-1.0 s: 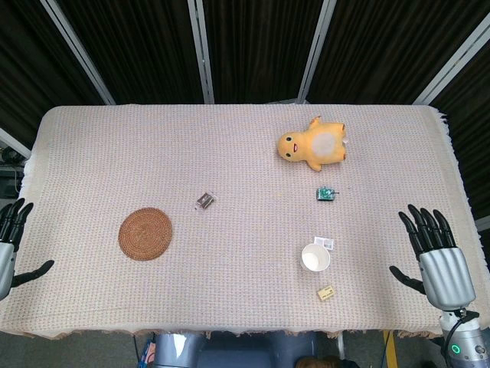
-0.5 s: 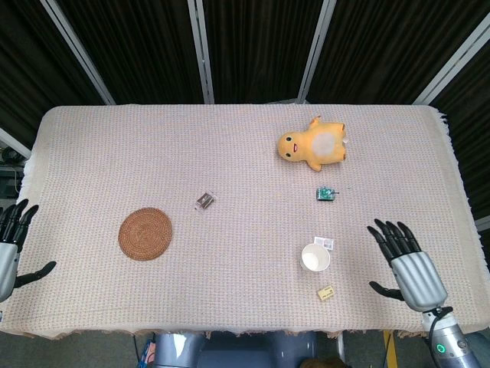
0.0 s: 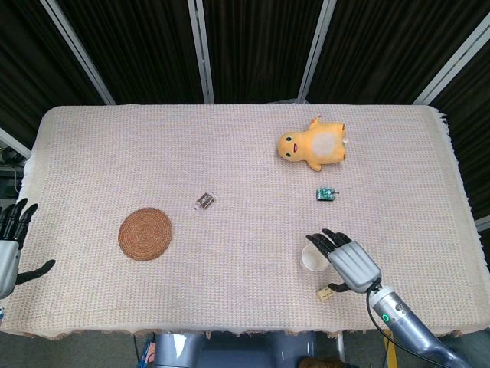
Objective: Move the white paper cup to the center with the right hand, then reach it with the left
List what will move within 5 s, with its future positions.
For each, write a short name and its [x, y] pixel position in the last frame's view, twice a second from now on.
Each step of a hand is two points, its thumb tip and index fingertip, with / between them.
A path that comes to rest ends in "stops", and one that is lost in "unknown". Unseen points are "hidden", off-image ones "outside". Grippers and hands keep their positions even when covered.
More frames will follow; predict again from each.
white paper cup: [315, 258] [303, 254] [269, 237] [240, 231] [235, 228] [241, 231] [242, 232] [242, 232] [240, 234] [203, 217] [146, 226]
left robot hand: [54, 261]/[37, 205] [51, 261]/[32, 204] [46, 258]/[26, 201] [50, 256]/[33, 200] [75, 253]/[66, 197] [142, 248]/[157, 198] [190, 247]/[214, 207] [228, 243]/[249, 214] [233, 243]/[254, 218] [193, 228]/[212, 198] [135, 239]/[149, 205]
right robot hand: [329, 285]/[306, 236] [306, 267]/[292, 236] [273, 247]/[258, 218] [259, 250]/[236, 207] [309, 243]/[290, 193] [367, 253]/[365, 200] [380, 252]/[381, 199] [385, 248]/[388, 195] [387, 246]/[392, 192] [383, 250]/[386, 196] [380, 255]/[381, 201]

